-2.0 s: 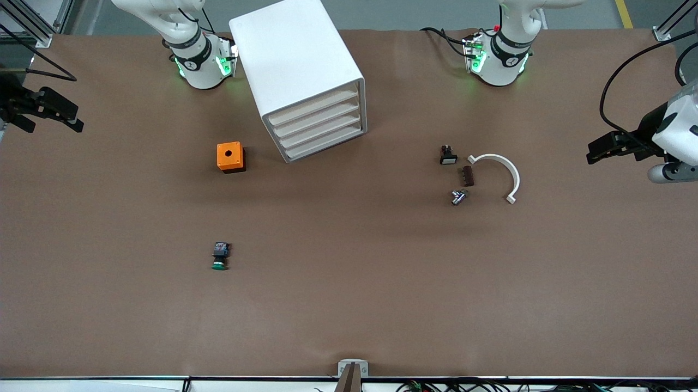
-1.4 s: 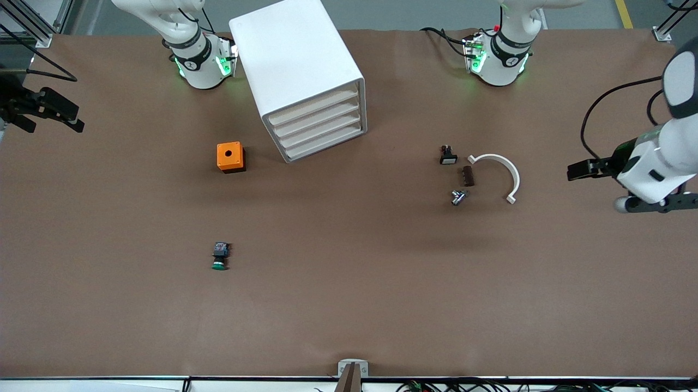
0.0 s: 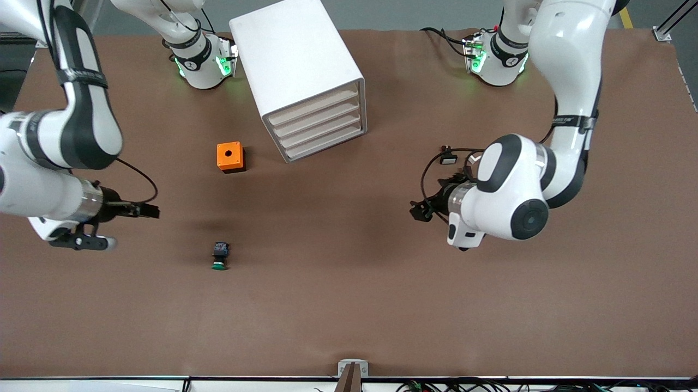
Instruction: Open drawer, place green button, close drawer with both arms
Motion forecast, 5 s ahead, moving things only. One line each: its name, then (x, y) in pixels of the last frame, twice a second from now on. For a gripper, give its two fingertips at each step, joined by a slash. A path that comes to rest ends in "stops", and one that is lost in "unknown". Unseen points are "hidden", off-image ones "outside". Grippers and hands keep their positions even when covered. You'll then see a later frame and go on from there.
green button: (220, 256) (220, 256) (220, 256) (220, 256) (220, 257) (215, 257) (205, 254) (201, 251) (207, 243) (225, 228) (248, 210)
white drawer: (306, 102) (306, 102) (306, 102) (306, 102) (306, 102) (306, 102) (306, 102) (306, 102) (308, 105) (314, 118) (321, 130)
robot's left gripper: (414, 203)/(439, 183) (379, 212)/(390, 182) (363, 190)/(367, 162) (353, 167)/(355, 144) (343, 145)/(343, 129) (343, 139)/(341, 127) (334, 125)/(332, 114) (331, 117)/(331, 112) (333, 121)/(333, 120) (338, 130)/(338, 129) (349, 151)/(349, 150)
robot's right gripper: (122, 211)/(155, 213) (179, 238)/(209, 242) (197, 247)/(226, 251) (203, 250)/(230, 254) (216, 249)/(235, 252) (215, 246)/(227, 248) (201, 241)/(213, 244) (203, 238)/(215, 242) (208, 230)/(220, 236) (234, 213)/(245, 220) (246, 197)/(257, 205)

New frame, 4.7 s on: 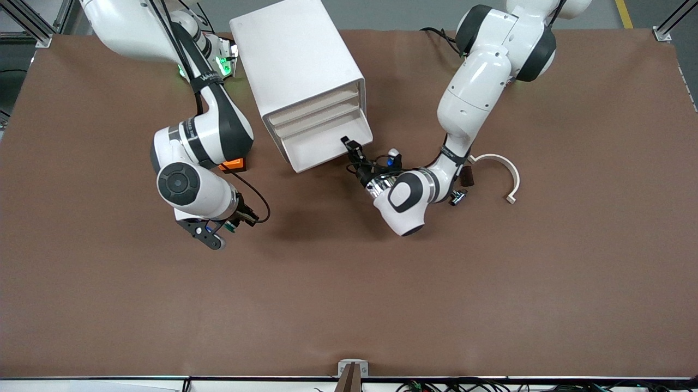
green button: (233, 222) (257, 203) (283, 184) (313, 167) (336, 157) (345, 156) (346, 156) (346, 156) (346, 156) (346, 156) hidden
white drawer: (317, 123) (323, 135) (328, 143) stops
robot's left gripper: (342, 138)/(342, 137) (352, 157)/(352, 155) (355, 165)/(354, 161) (356, 180)/(358, 162) (362, 197)/(369, 174) (373, 210)/(387, 184) (379, 231)/(396, 206) (383, 253)/(401, 230) (378, 248)/(399, 229) (353, 230)/(377, 213) (327, 205)/(353, 192)
robot's right gripper: (239, 207)/(250, 215) (258, 188)/(268, 198) (290, 172)/(299, 182) (320, 160)/(327, 171) (342, 150)/(349, 160) (349, 148)/(355, 159) (350, 140)/(365, 162) (315, 155)/(340, 175) (212, 177)/(246, 188) (100, 178)/(139, 181) (64, 173)/(103, 175)

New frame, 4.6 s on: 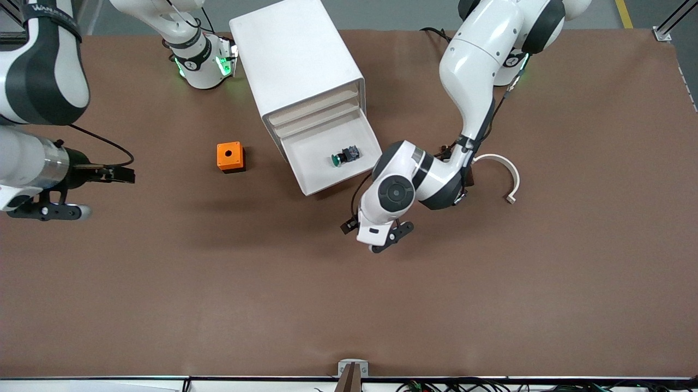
white drawer: (328, 145) (328, 144) (320, 128) (311, 111) (307, 103) stops
robot's left gripper: (348, 225)/(372, 210) (323, 199)/(348, 187) (314, 180)/(340, 169) (307, 162)/(333, 151) (299, 148)/(324, 137) (300, 149)/(324, 137) (304, 171)/(329, 156) (339, 165)/(371, 150) (444, 140)/(480, 129) (516, 126)/(552, 120) (538, 132)/(572, 126)
robot's right gripper: (91, 177)/(131, 178) (63, 173)/(102, 175) (64, 175)/(104, 177) (47, 175)/(90, 177) (45, 155)/(90, 155) (47, 147)/(90, 146) stops

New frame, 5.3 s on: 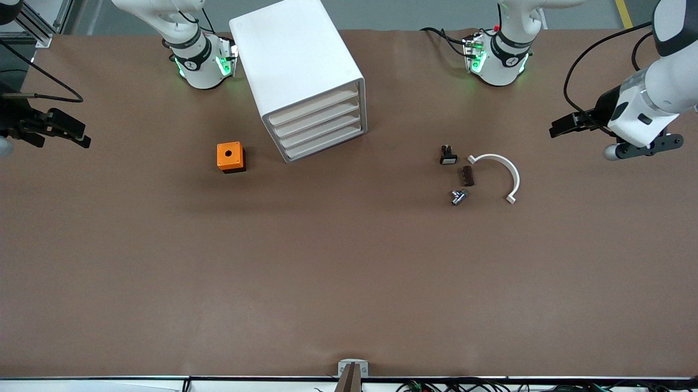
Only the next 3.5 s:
robot's left gripper: (553, 134)/(589, 127) (580, 131)/(618, 123) (605, 130)/(648, 122) (601, 149)/(645, 142) (598, 170)/(642, 163) (604, 168)/(649, 163) stops

